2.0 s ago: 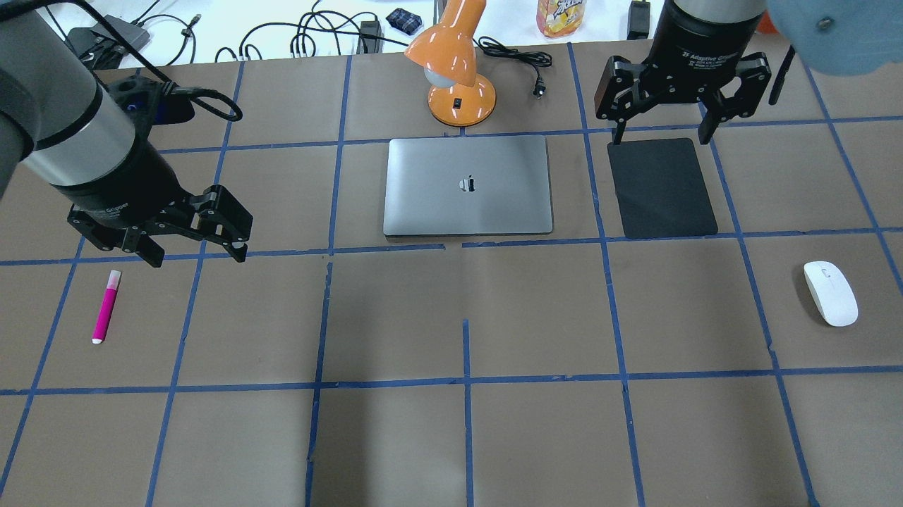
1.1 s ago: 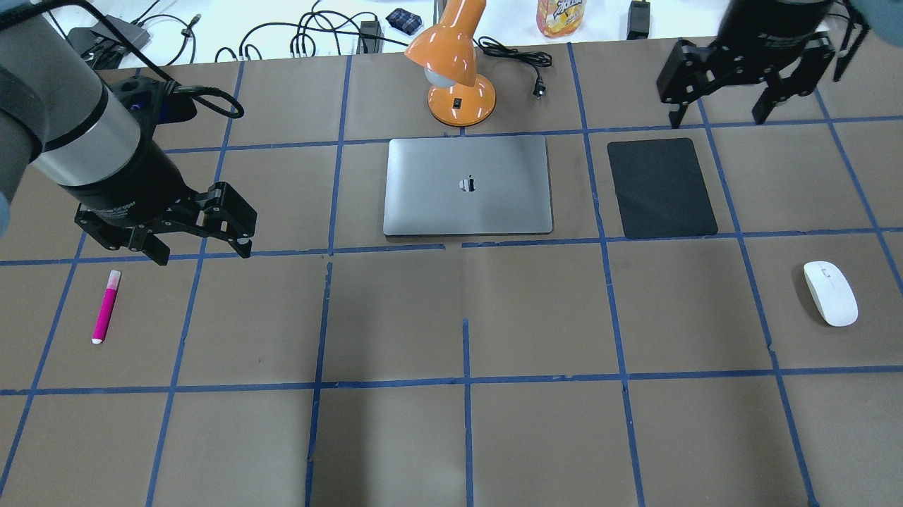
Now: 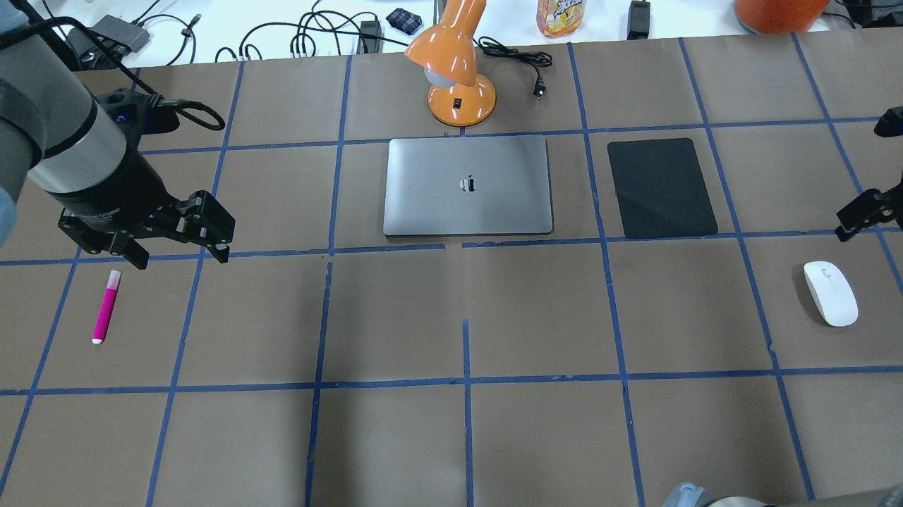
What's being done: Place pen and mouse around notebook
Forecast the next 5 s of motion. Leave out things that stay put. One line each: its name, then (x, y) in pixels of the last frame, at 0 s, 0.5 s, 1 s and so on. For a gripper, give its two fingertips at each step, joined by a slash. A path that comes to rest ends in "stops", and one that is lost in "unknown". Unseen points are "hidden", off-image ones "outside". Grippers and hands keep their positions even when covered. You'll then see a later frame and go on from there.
white computer mouse: (831, 293) (831, 293) (831, 293) (832, 293) (834, 293) (799, 248) (722, 190) (676, 180) (669, 184) stops
robot's left gripper: (149, 262)/(222, 256) (108, 265)/(178, 261) (53, 280)/(119, 274) (32, 305)/(92, 300) (36, 315)/(93, 309) (68, 311)/(118, 305) (78, 314)/(125, 307) (91, 317)/(124, 312) (99, 318)/(120, 315) (100, 321)/(115, 319) (100, 318)/(109, 317)
robot's right gripper: (840, 235)/(897, 225) (806, 274)/(858, 264) (799, 285)/(849, 276) (801, 291)/(842, 284) (808, 287)/(842, 283) (783, 244)/(819, 242) (699, 183)/(732, 181) (652, 177)/(683, 175) (647, 182)/(679, 181) (647, 166)/(696, 164) (663, 138)/(728, 137)

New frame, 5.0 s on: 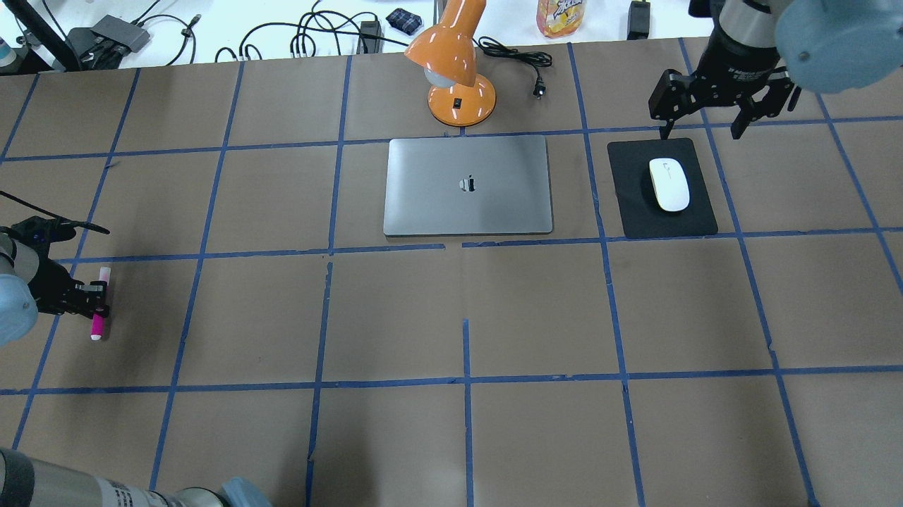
pink marker pen: (100, 304) (108, 279) (184, 251) (255, 248) (353, 260) (412, 273) (443, 280) (451, 281) (459, 282) stops
robot's left gripper: (100, 318)/(109, 316) (101, 292)/(111, 289) (190, 260)/(199, 255) (294, 259)/(301, 252) (371, 278)/(376, 270) (416, 283)/(419, 274) (451, 293)/(453, 284) (468, 303)/(470, 294) (472, 299)/(477, 280) (421, 282)/(452, 244) (340, 236)/(389, 213)
robot's right gripper: (663, 137)/(728, 136) (648, 132)/(726, 127) (635, 121)/(714, 122) (635, 111)/(714, 115) (633, 111)/(713, 114) (633, 112)/(712, 116) stops

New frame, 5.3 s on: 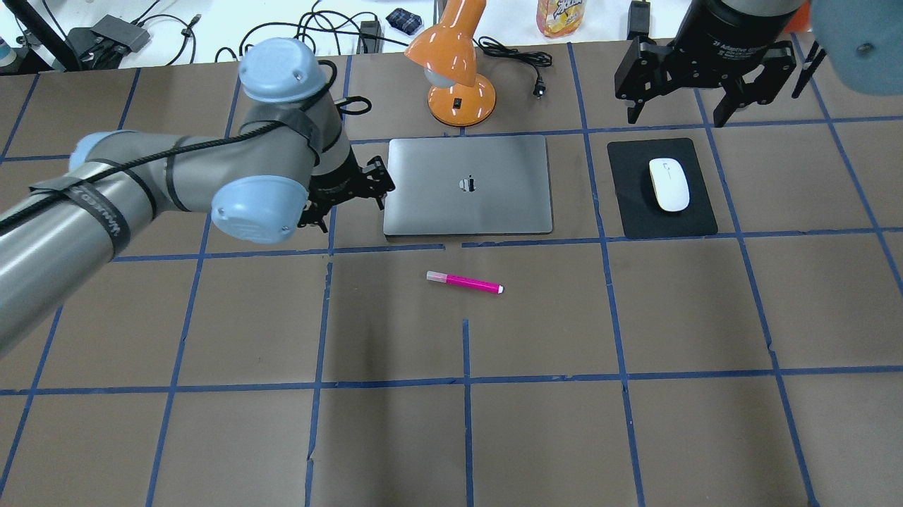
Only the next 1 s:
robot's left gripper: (296, 221)/(351, 205) (210, 209)/(273, 202) (174, 214)/(244, 206)

